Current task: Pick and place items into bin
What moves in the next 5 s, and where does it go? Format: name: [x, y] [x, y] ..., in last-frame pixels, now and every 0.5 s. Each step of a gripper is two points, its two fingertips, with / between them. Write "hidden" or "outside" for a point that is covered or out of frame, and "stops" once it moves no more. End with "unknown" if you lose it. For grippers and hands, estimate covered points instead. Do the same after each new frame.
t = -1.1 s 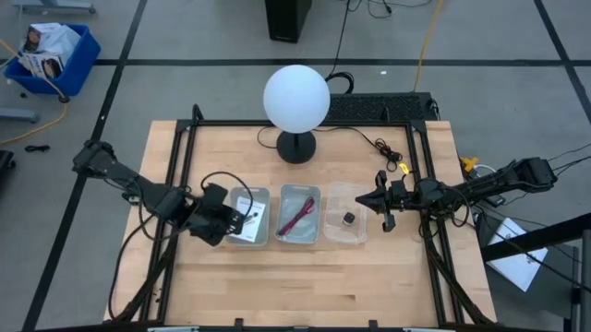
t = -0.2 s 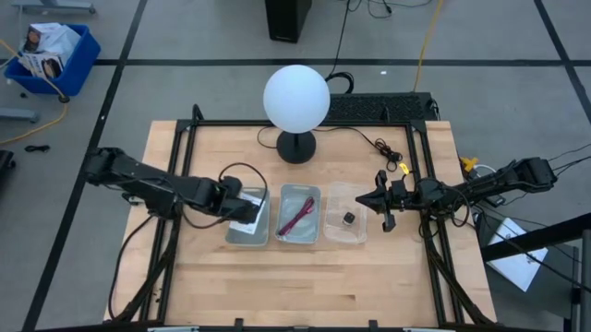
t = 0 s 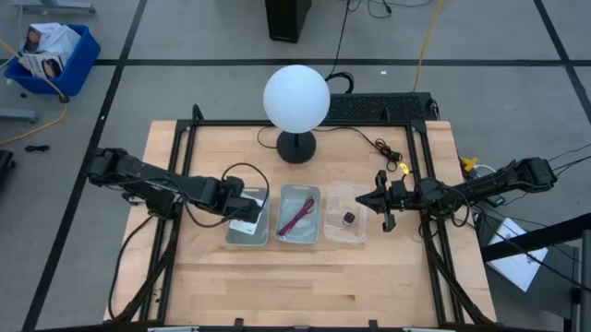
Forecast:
robot's left gripper: [240, 206]/[240, 206] [246, 209]/[247, 209] [247, 212]/[249, 213] [246, 200]/[254, 205] [250, 222]/[251, 223] [258, 234]/[258, 234] [285, 227]/[285, 227] [264, 189]/[264, 189] [246, 194]/[246, 194] [238, 193]/[238, 193] [238, 195]/[238, 195]
robot's right gripper: [356, 200]/[356, 200] [357, 199]/[357, 199] [357, 199]/[357, 199] [357, 200]/[357, 200] [357, 207]/[357, 207] [359, 210]/[359, 210] [354, 205]/[354, 205] [370, 185]/[370, 185] [375, 187]/[375, 187] [373, 194]/[373, 194] [371, 196]/[371, 196]

